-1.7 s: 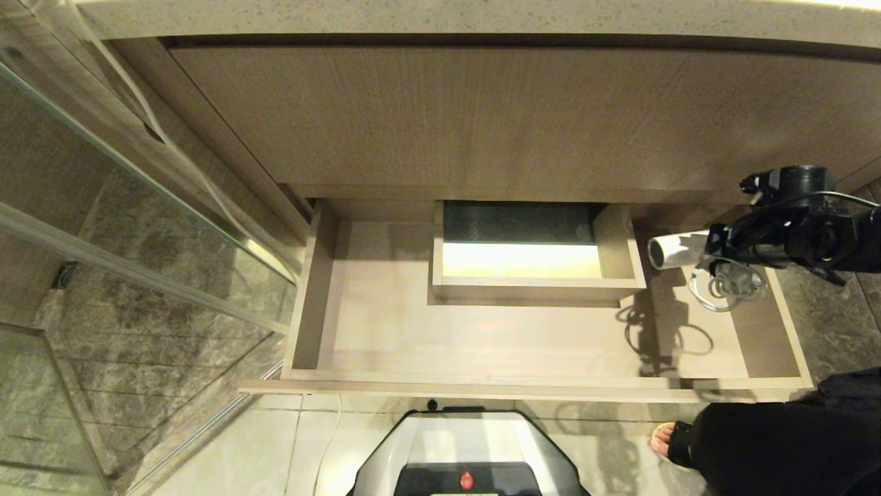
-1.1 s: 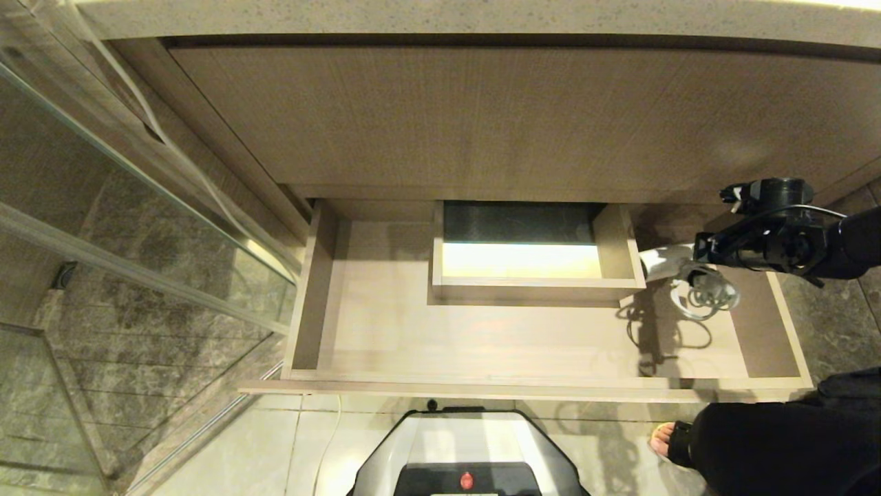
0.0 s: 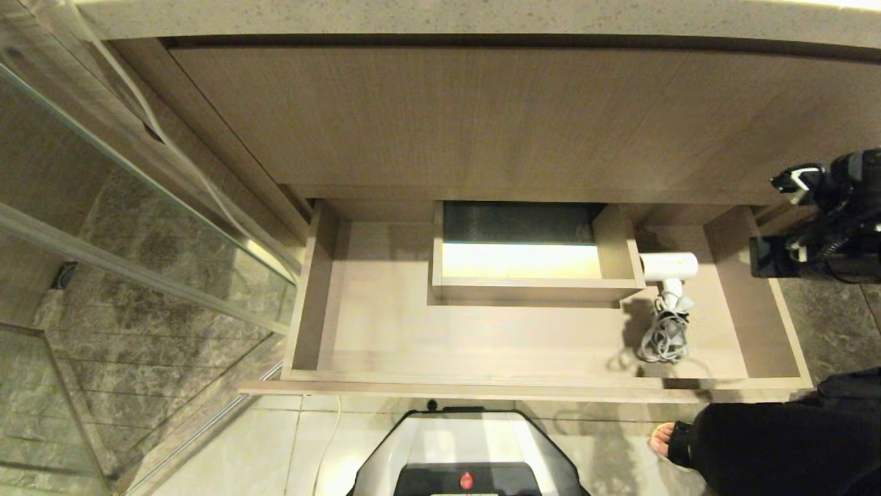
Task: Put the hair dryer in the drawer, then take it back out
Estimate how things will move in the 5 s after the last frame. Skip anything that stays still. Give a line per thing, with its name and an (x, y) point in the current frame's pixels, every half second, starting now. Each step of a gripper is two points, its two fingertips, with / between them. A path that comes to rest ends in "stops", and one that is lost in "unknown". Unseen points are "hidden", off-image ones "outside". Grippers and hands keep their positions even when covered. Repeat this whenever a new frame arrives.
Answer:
white hair dryer with cord: (668, 303) (668, 303) (668, 303) (668, 303) (663, 285) (653, 247) (644, 212) hidden hidden hidden hidden
wooden vanity drawer: (545, 304) (545, 304) (545, 304) (545, 304) (544, 289) (539, 256) (535, 234) (532, 221) stops
robot's right gripper: (748, 257)/(764, 256) (828, 420)/(830, 419) (809, 463)/(811, 463) (754, 446)/(756, 446) (712, 389)/(713, 389) (697, 321)/(699, 321) (696, 262)/(697, 262) (698, 255)/(699, 255) (710, 263)/(711, 262) (802, 269)/(805, 268) outside

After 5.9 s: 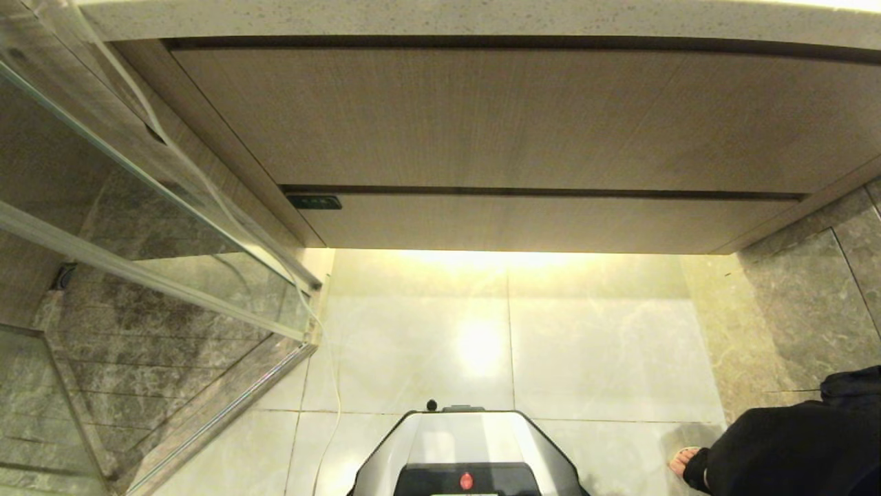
robot's right gripper: outside (816, 374)/(837, 336) (787, 333)/(830, 253) (673, 269)/(714, 188) (582, 266)/(611, 193) (577, 266)/(596, 201) (583, 267)/(594, 206) (588, 270)/(598, 212) (578, 275)/(587, 219) (579, 266)/(583, 210) (574, 253)/(579, 199)

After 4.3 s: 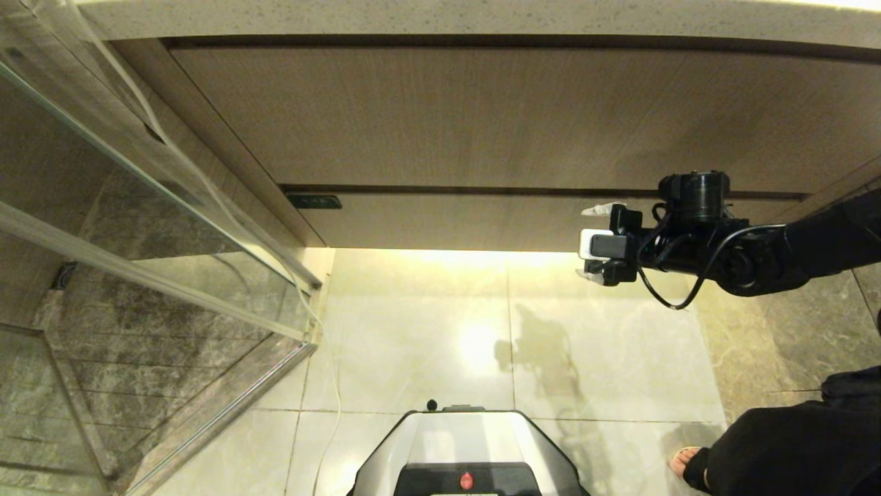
robot's right gripper: (579, 271)/(583, 214) (576, 258)/(580, 203) (572, 246)/(578, 193) (572, 245)/(579, 194) (574, 245)/(581, 194) (584, 260)/(593, 211) (592, 269)/(601, 219) (590, 259)/(600, 207) (583, 247)/(595, 196) (573, 243)/(586, 192) (571, 244)/(583, 193)

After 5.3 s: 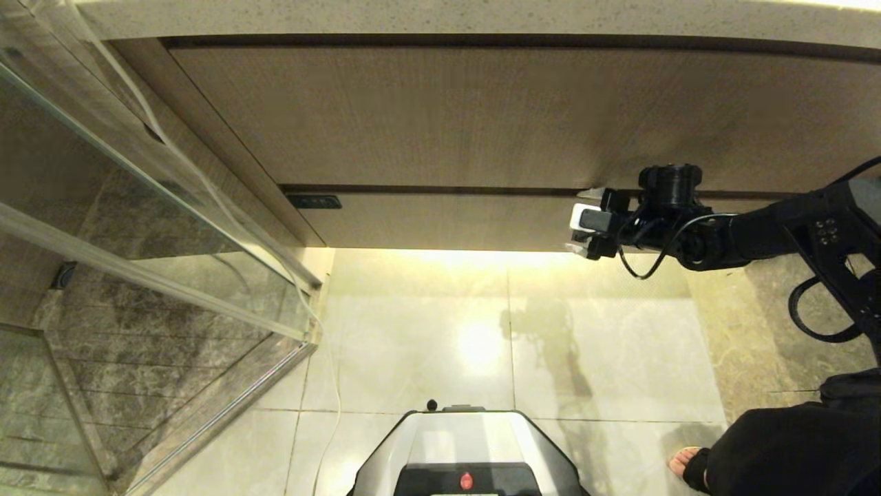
white hair dryer with cord: hidden hidden hidden hidden (652, 242) (649, 232) (649, 233) (652, 244) (657, 260) (662, 280) (668, 297)
wooden vanity drawer: (530, 216) (530, 216) (533, 229) (537, 243) (539, 254) (537, 247) (538, 248) (539, 255) (541, 267) (543, 284) (545, 299)
robot's right gripper: (569, 247)/(580, 197) (568, 258)/(579, 209) (579, 282)/(586, 234) (587, 294)/(592, 246) (618, 308)/(623, 257) (649, 294)/(668, 239) (676, 320)/(701, 261) (718, 283)/(744, 252) (831, 269)/(833, 267) outside outside

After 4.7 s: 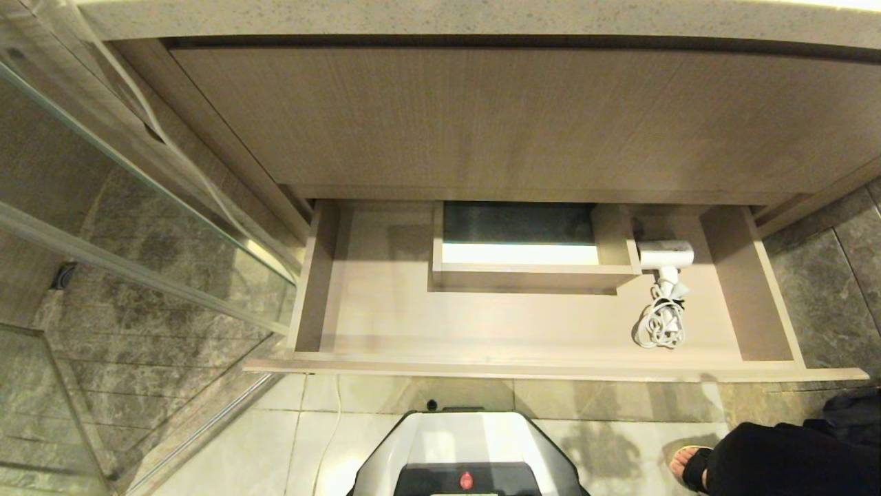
white hair dryer with cord: (663, 289) (671, 304) (696, 316) (721, 328) (731, 340) stops
wooden vanity drawer: (544, 292) (546, 305) (554, 319) (561, 333) (564, 346) stops
robot's right gripper: outside outside outside outside (878, 278)/(880, 276) (801, 279)/(808, 276) (779, 323)/(825, 308) (743, 335)/(800, 323) (716, 322)/(772, 310) (705, 320)/(759, 309) (703, 321)/(757, 311)

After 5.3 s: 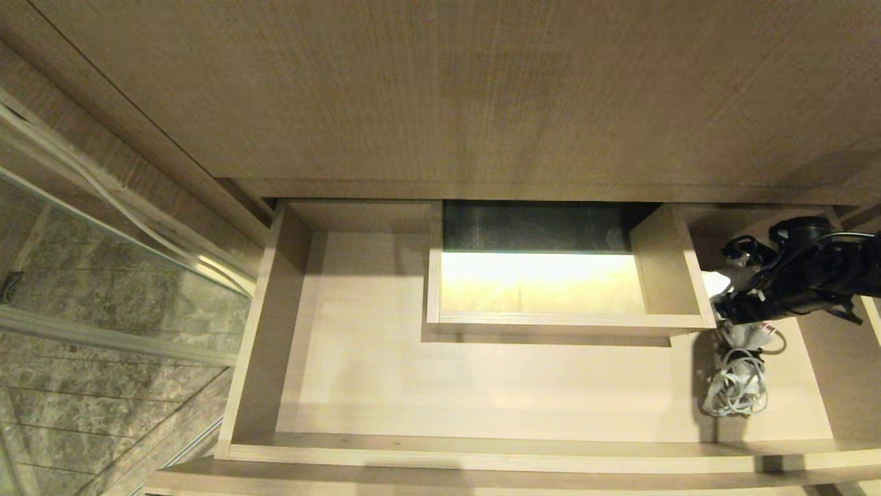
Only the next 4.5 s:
white hair dryer with cord: (736, 339) (741, 336) (755, 345) (781, 354) (813, 361) (851, 370) (880, 379) hidden hidden hidden
wooden vanity drawer: (567, 349) (567, 349) (567, 349) (567, 349) (567, 349) (567, 349) (567, 349) (563, 352) (551, 354) (545, 362)
robot's right gripper: (705, 317)/(756, 308) (718, 312)/(737, 308) (727, 313)/(747, 309) (748, 334)/(768, 327) (780, 343)/(802, 335) (851, 333)/outside outside outside outside outside

